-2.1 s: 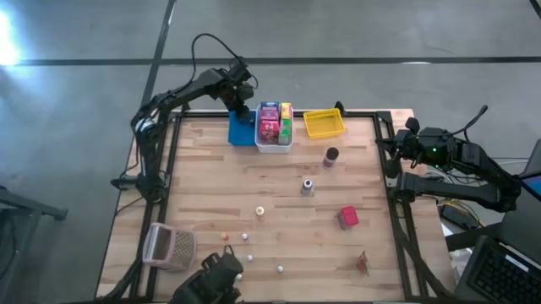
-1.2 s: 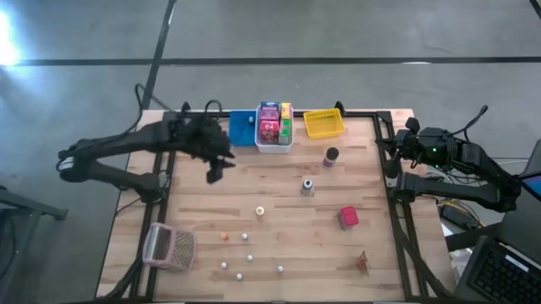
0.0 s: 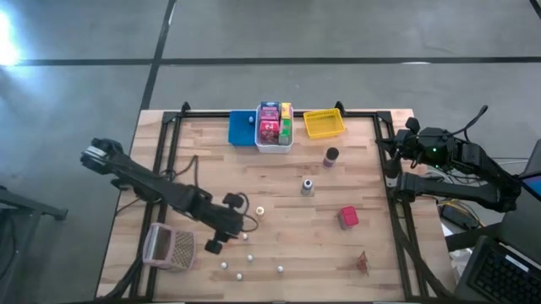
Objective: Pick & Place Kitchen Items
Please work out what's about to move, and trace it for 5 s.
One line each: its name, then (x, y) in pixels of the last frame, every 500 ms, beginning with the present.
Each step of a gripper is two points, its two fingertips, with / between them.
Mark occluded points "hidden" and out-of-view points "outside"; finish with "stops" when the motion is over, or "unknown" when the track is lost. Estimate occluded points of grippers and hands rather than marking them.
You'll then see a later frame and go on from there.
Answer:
robot's left gripper: (242, 229)/(238, 238) (244, 230)/(240, 239) (244, 230)/(241, 238) (247, 231)/(244, 240) (248, 232)/(245, 240) (248, 233)/(245, 239) (246, 236)/(245, 239) (242, 201)/(241, 205) (237, 129)/(239, 132) (242, 117)/(244, 119) (242, 114)/(244, 116)

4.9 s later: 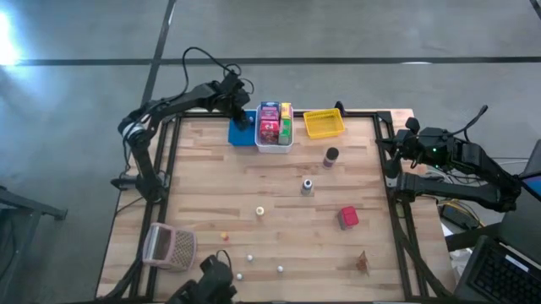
robot's left gripper: (243, 115)/(244, 117) (243, 116)/(245, 118) (244, 116)/(246, 117) (245, 117)/(247, 118) (246, 119)/(248, 121) (245, 118)/(248, 121) (246, 115)/(249, 118) (237, 113)/(240, 117) (243, 138)/(244, 143) (233, 206)/(231, 214) (239, 236)/(234, 248)

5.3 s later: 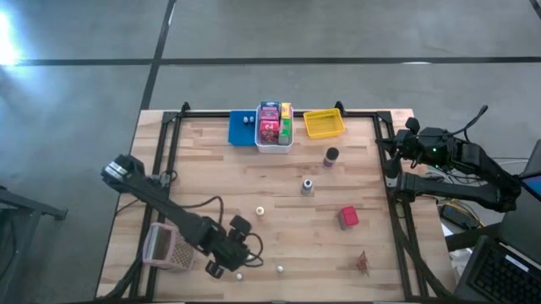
robot's left gripper: (244, 247)/(237, 258) (250, 253)/(243, 263) (254, 252)/(247, 262) (255, 254)/(248, 263) (254, 255)/(250, 262) (249, 251)/(247, 255) (247, 188)/(247, 193) (237, 122)/(239, 125) stops

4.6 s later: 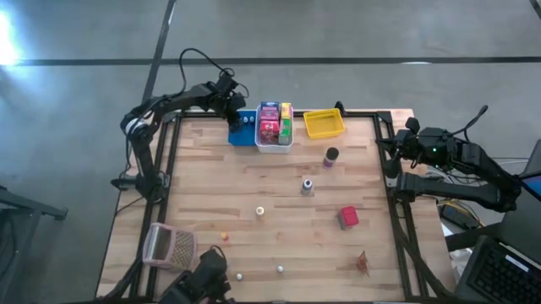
robot's left gripper: (239, 118)/(241, 121) (240, 119)/(241, 122) (239, 118)/(241, 122) (240, 115)/(242, 119) (240, 115)/(242, 120) (240, 157)/(240, 164) (223, 207)/(221, 215) (214, 236)/(211, 245) (221, 261)/(217, 269) (220, 262)/(216, 271) (225, 257)/(221, 267)

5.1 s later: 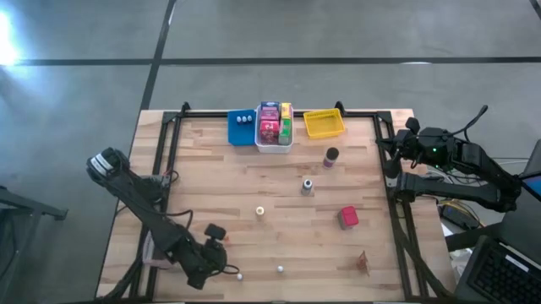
small white piece: hidden hidden hidden hidden hidden hidden hidden (243, 153) (243, 149) (243, 143) (243, 138)
robot's left gripper: (225, 258)/(220, 269) (226, 259)/(222, 270) (227, 262)/(223, 272) (228, 262)/(224, 271) (226, 264)/(224, 269) (222, 263)/(220, 268) (239, 201)/(239, 206) (243, 156)/(244, 161) (244, 147)/(245, 151) (245, 144)/(246, 148) (243, 136)/(245, 139)

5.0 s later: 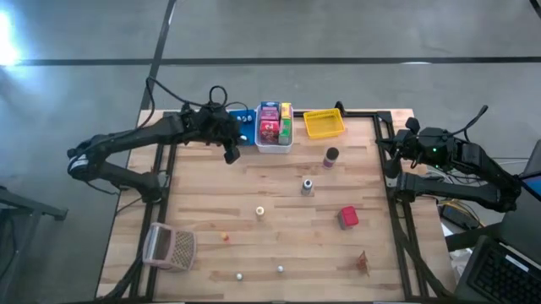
small white piece: (243, 138) (248, 128) (248, 117) (248, 115) (248, 112) (247, 111) (246, 112) (246, 116) (249, 118) (249, 118) hidden
robot's left gripper: (243, 136)/(245, 139) (248, 127)/(249, 130) (247, 116)/(248, 120) (249, 114)/(251, 118) (248, 112)/(249, 115) (247, 109)/(248, 112) (244, 112)/(245, 115) (244, 117)/(246, 120) (247, 119)/(249, 122) (248, 125)/(249, 128) (249, 125)/(251, 128)

